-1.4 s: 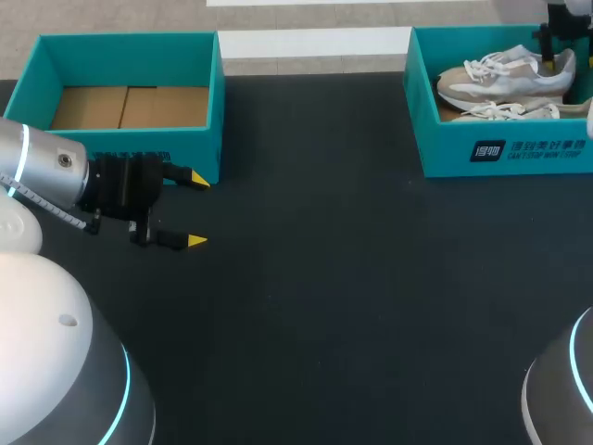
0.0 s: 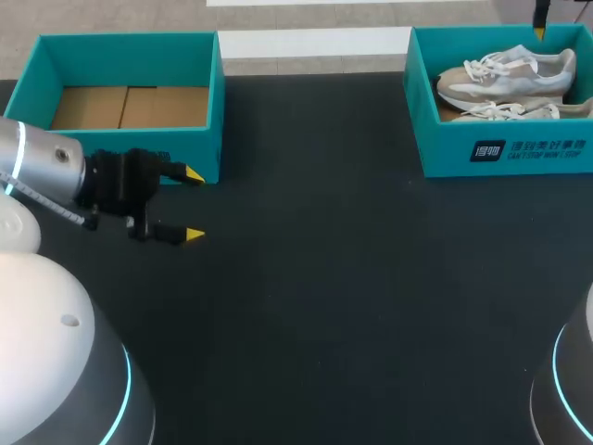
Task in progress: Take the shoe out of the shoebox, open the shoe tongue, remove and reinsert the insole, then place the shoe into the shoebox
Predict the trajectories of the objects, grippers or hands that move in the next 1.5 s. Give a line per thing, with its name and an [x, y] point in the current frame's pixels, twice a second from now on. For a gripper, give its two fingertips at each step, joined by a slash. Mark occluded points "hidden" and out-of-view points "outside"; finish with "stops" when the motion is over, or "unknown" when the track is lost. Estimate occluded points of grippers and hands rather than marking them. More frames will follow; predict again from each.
robot's left gripper: [201, 189]/[201, 236] [156, 140]/[174, 175] [143, 138]/[176, 159] [131, 133]/[175, 138]
robot's right gripper: [542, 43]/[591, 42] [521, 65]/[571, 63] [519, 78]/[570, 76] [515, 84]/[567, 83]

